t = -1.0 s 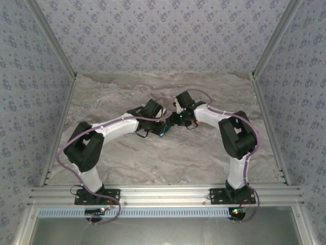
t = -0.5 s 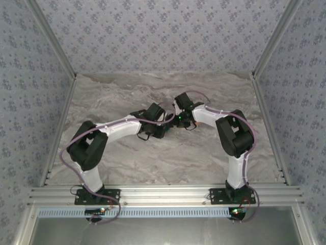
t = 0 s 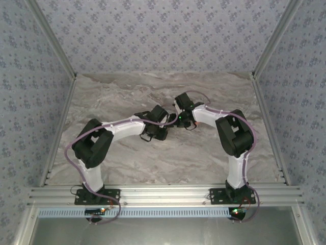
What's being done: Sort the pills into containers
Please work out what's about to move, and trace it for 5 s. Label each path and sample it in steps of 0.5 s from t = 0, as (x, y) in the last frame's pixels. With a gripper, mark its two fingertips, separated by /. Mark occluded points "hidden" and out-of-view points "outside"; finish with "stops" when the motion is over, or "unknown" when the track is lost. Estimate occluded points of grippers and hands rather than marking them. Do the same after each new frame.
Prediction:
robot's left gripper: (161, 136)/(164, 137) (162, 135)/(164, 136) (153, 115)/(153, 115) (153, 126)/(153, 126) (155, 128)/(155, 128) stops
robot's right gripper: (168, 125)/(177, 125) (168, 125)/(177, 125) (167, 114)/(177, 115) (162, 121)/(171, 120) stops

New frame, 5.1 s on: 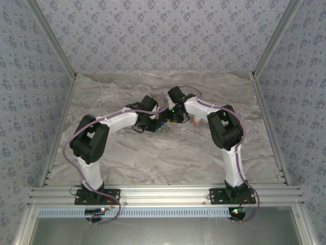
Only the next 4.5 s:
robot's left gripper: (154, 129)/(154, 129) (155, 128)/(155, 128) (153, 123)/(155, 124) (146, 112)/(149, 112) (121, 98)/(138, 99) (99, 102)/(119, 104) (87, 118)/(105, 117) (93, 120)/(110, 119) (93, 116)/(110, 115) (94, 116)/(111, 116)
robot's right gripper: (161, 122)/(171, 122) (161, 122)/(171, 122) (161, 122)/(170, 122) (159, 119)/(169, 120) (174, 92)/(185, 94) (225, 94)/(242, 103) (234, 116)/(251, 124) (223, 119)/(241, 123) (221, 116)/(239, 119) (220, 116)/(238, 118)

